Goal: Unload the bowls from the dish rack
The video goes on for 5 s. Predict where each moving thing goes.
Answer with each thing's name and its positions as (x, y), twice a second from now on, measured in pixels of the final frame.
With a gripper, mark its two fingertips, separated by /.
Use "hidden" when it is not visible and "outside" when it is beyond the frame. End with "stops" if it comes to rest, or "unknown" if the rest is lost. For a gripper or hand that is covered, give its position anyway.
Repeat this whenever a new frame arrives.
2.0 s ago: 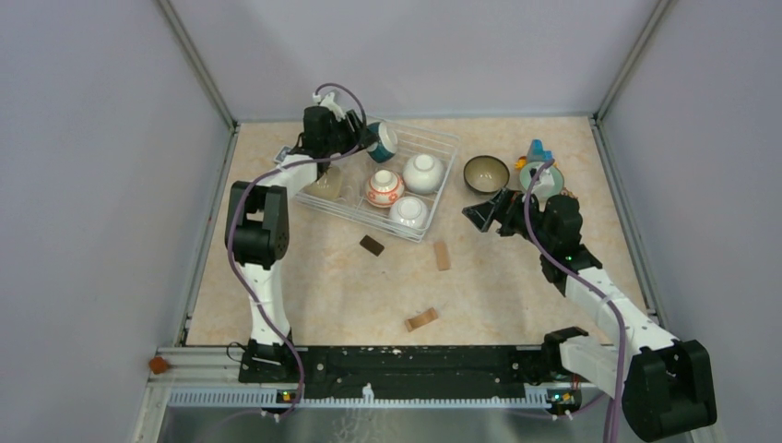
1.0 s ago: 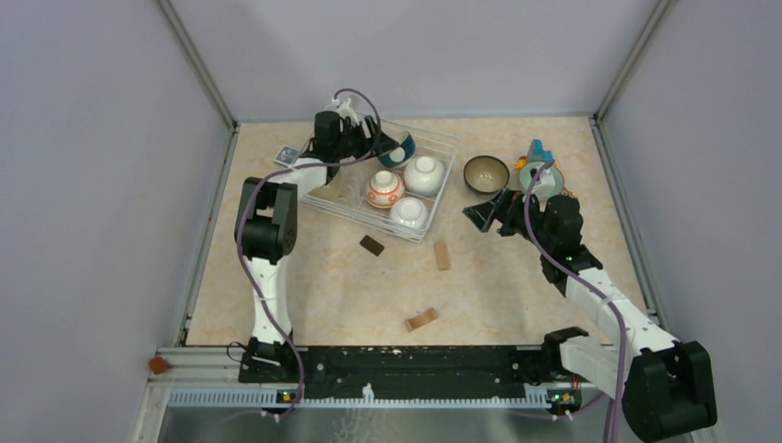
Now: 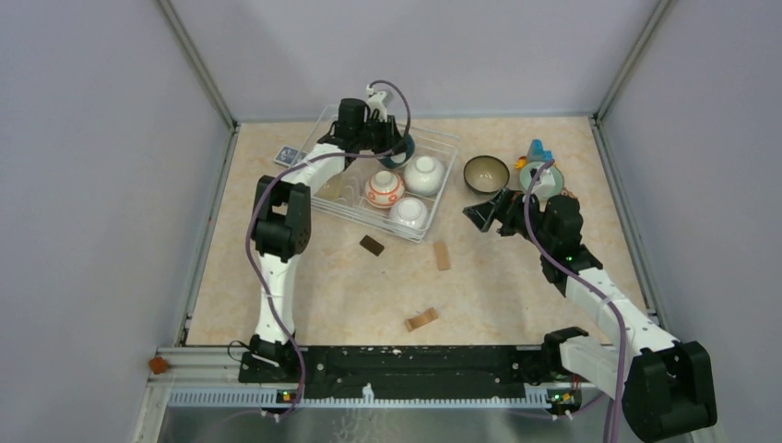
teal bowl with white interior: (396, 151) (396, 149) (393, 128) (416, 132) (422, 172) (350, 186) (253, 215) (270, 240) (276, 256) stops
robot's left gripper: (406, 148)/(409, 148) (412, 148)/(412, 148) (408, 129)/(408, 129) (425, 131)/(425, 131) (439, 182)/(439, 182) (368, 188)/(368, 188) (283, 205)/(283, 205) (287, 222)/(287, 222) (287, 237)/(287, 237) (286, 240)/(287, 240) (278, 237)/(285, 227)
robot's right gripper: (465, 209)/(488, 209) (466, 208)/(489, 208) (469, 206)/(493, 207) (483, 206)/(510, 213) (519, 200)/(550, 217) (518, 203)/(548, 221) (518, 196)/(548, 215) (511, 194)/(540, 211) (503, 198)/(532, 213) (497, 200)/(526, 213) (487, 203)/(516, 213)

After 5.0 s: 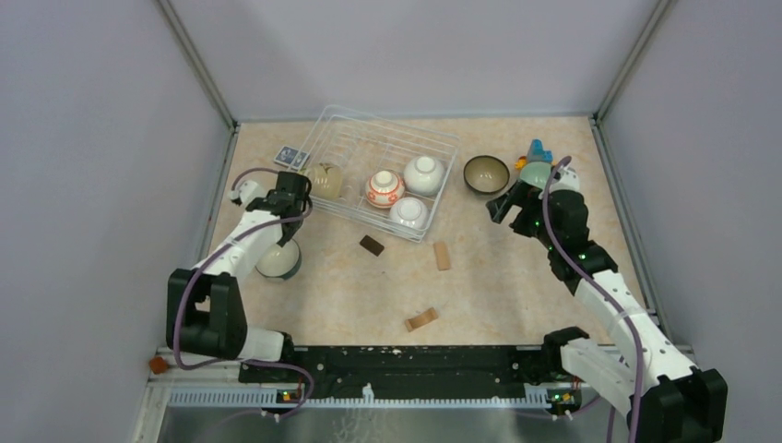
robot's left gripper: (278, 237)/(285, 228) (265, 218)/(294, 201) (294, 189)/(328, 190) (323, 177)/(359, 184) (314, 172)/(347, 177) (313, 173)/(345, 178) (309, 179)/(340, 183) (310, 181)/(336, 183) (308, 178)/(333, 180) (301, 167)/(327, 167) (299, 158)/(321, 156)
robot's right gripper: (488, 203)/(517, 213) (468, 210)/(494, 215) (463, 208)/(488, 212) stops

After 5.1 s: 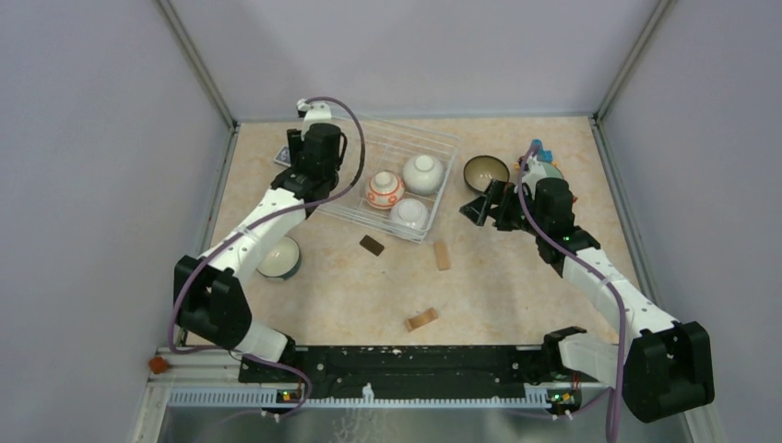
teal bowl with white interior: (279, 258) (279, 258) (279, 258) (279, 258) (279, 258) (279, 258) (279, 258) (278, 258) (270, 259) (261, 260) (253, 262)
beige bowl: hidden hidden (305, 172) (300, 171) (293, 166) (297, 153) hidden hidden hidden (306, 253) (298, 249)
robot's left gripper: (300, 155)/(323, 153) (293, 161)/(322, 156) (311, 177)/(335, 178) (316, 179)/(326, 180) (317, 173)/(317, 173) (333, 156)/(333, 156) (334, 188)/(334, 188) (331, 232)/(331, 232) (346, 247)/(346, 247) (329, 243)/(329, 243) (318, 237)/(318, 237)
robot's right gripper: (461, 209)/(486, 211) (461, 208)/(486, 211) (461, 208)/(486, 211) (461, 208)/(486, 211) (461, 208)/(486, 211) (462, 208)/(486, 211) (473, 200)/(500, 208) (477, 197)/(504, 209) (482, 197)/(509, 210) stops

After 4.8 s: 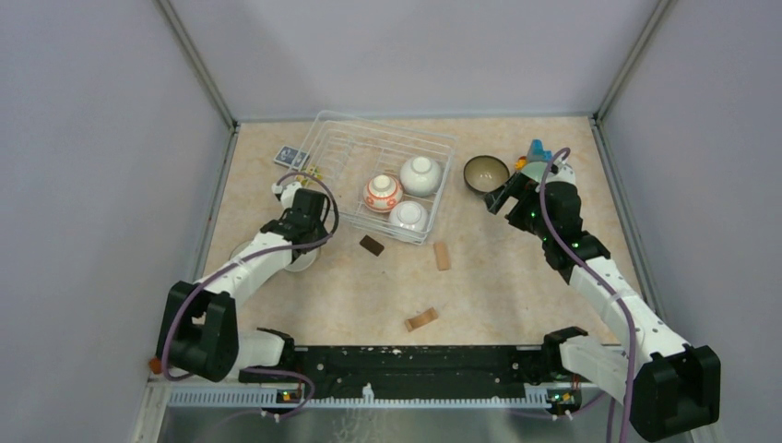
robot's left gripper: (318, 238)/(318, 238) (313, 237)/(321, 233) (313, 232)/(325, 227) (309, 216)/(341, 208) (328, 209)/(358, 205) (324, 209)/(355, 202) (328, 200)/(358, 203) (334, 191)/(363, 201) (345, 184)/(373, 187) (375, 184)/(388, 185) (371, 180)/(393, 183)
robot's right gripper: (485, 195)/(512, 209) (485, 196)/(513, 210) (486, 198)/(513, 212) (488, 196)/(517, 211) (487, 192)/(518, 201) (481, 191)/(512, 200) (462, 167)/(492, 177) (422, 160)/(457, 159) (440, 180)/(476, 179) (429, 184)/(462, 180) (429, 186)/(461, 183)

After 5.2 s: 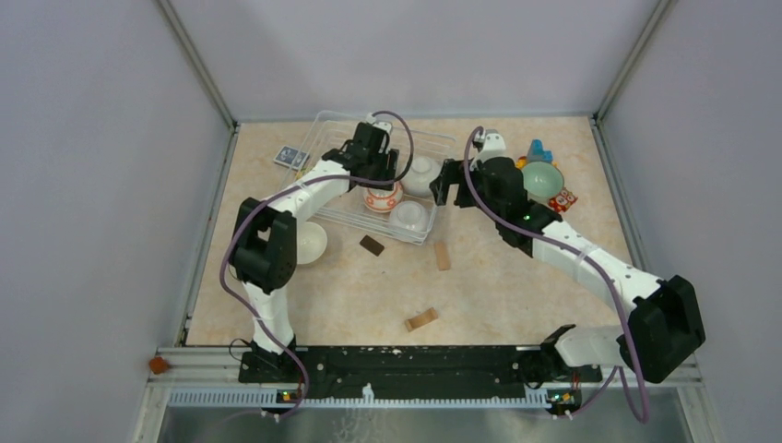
orange patterned bowl: (382, 193) (382, 193) (382, 194) (380, 196) (379, 196) (377, 198) (375, 198) (377, 199) (379, 196) (381, 192) (418, 188)
robot's left gripper: (370, 181)/(391, 185) (374, 182)/(388, 184) (373, 183)/(388, 186) (368, 187)/(383, 188) (364, 188)/(379, 187) (361, 192)/(374, 190) (357, 193)/(369, 189) (360, 194)/(371, 190) (356, 195)/(370, 189) (344, 183)/(362, 177) (334, 186)/(354, 182)
robot's right gripper: (431, 184)/(463, 181) (439, 184)/(472, 182) (437, 186)/(469, 183) (432, 185)/(463, 184) (423, 175)/(450, 177) (389, 172)/(411, 176) (380, 180)/(399, 187) (376, 185)/(389, 193) (378, 179)/(378, 179) (377, 180)/(377, 180) (397, 159)/(397, 159)

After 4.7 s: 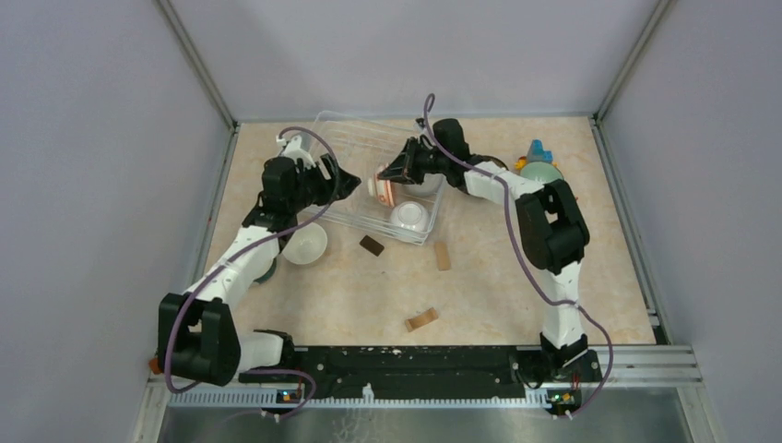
orange patterned bowl: (382, 190) (437, 188) (484, 193) (503, 217) (502, 212) (508, 210) stops
robot's left gripper: (341, 184)/(359, 179) (329, 183)/(350, 179) (312, 191)/(338, 181) (300, 200)/(324, 183) (311, 203)/(335, 188) (313, 203)/(338, 190) (313, 203)/(338, 190) (314, 203)/(338, 190) (319, 203)/(343, 192) (349, 203)/(373, 198) (371, 192)/(398, 193)
robot's right gripper: (379, 177)/(379, 178) (418, 157)/(418, 157) (475, 200)/(475, 200) (483, 213)/(484, 213) (482, 203)/(483, 203) (483, 201)/(484, 201) (503, 203)/(504, 203) (491, 202)/(504, 206) (482, 188)/(509, 197) (462, 187)/(486, 189) (452, 192)/(474, 190)

